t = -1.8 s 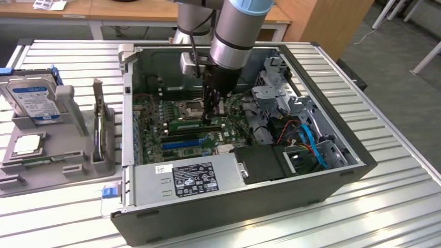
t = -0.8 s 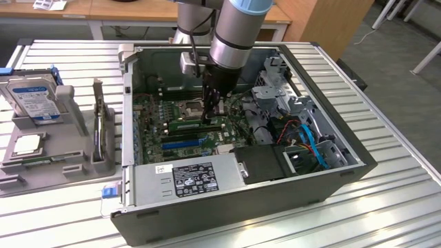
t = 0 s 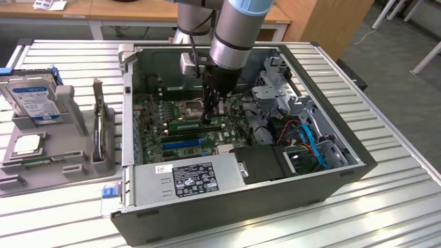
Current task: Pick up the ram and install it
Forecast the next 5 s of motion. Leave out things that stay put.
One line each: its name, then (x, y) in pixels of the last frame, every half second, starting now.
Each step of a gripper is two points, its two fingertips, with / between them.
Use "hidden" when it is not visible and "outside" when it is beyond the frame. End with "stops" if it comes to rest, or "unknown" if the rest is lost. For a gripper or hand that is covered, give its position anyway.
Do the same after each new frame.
black robot gripper: (206, 125)/(205, 122) (206, 125)/(205, 122) (206, 125)/(205, 123) (206, 126)/(205, 123) (206, 126)/(205, 123) (206, 124)/(206, 121) (207, 120)/(206, 117) (208, 116)/(207, 113) (210, 112)/(209, 109) (212, 107)/(211, 105) (214, 103)/(213, 100)

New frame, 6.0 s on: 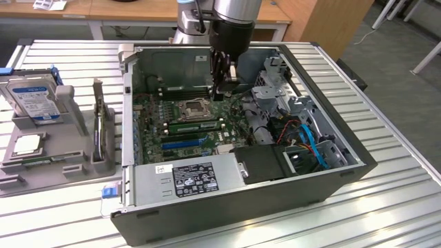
black robot gripper: (218, 101)/(217, 98) (218, 101)/(217, 98) (218, 101)/(217, 98) (218, 100)/(218, 98) (220, 100)/(219, 97) (224, 102)/(223, 99) (226, 104)/(225, 102) (226, 108)/(225, 105) (226, 111)/(225, 108) stops

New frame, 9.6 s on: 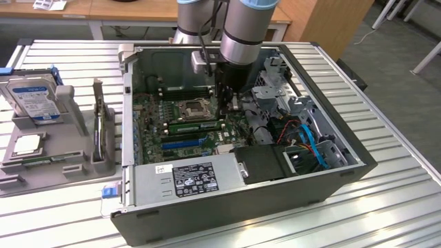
black robot gripper: (223, 115)/(222, 112) (222, 117)/(221, 115) (221, 120)/(220, 117) (220, 122)/(219, 119) (219, 124)/(218, 121) (219, 123)/(218, 120) (218, 121)/(217, 118) (212, 121)/(212, 118) (205, 121)/(204, 118) (197, 122)/(196, 120) (188, 124)/(188, 121)

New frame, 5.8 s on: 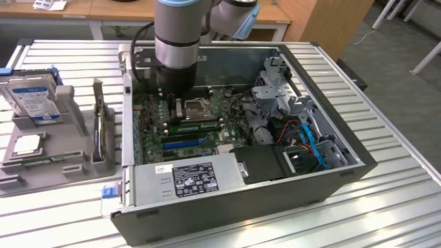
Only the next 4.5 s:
black robot gripper: (174, 125)/(174, 123) (174, 128)/(174, 125) (174, 127)/(174, 124) (174, 124)/(174, 121) (180, 123)/(180, 121) (187, 123)/(187, 120) (192, 121)/(192, 119) (195, 120)/(195, 117) (196, 116)/(196, 113) (197, 112)/(197, 109)

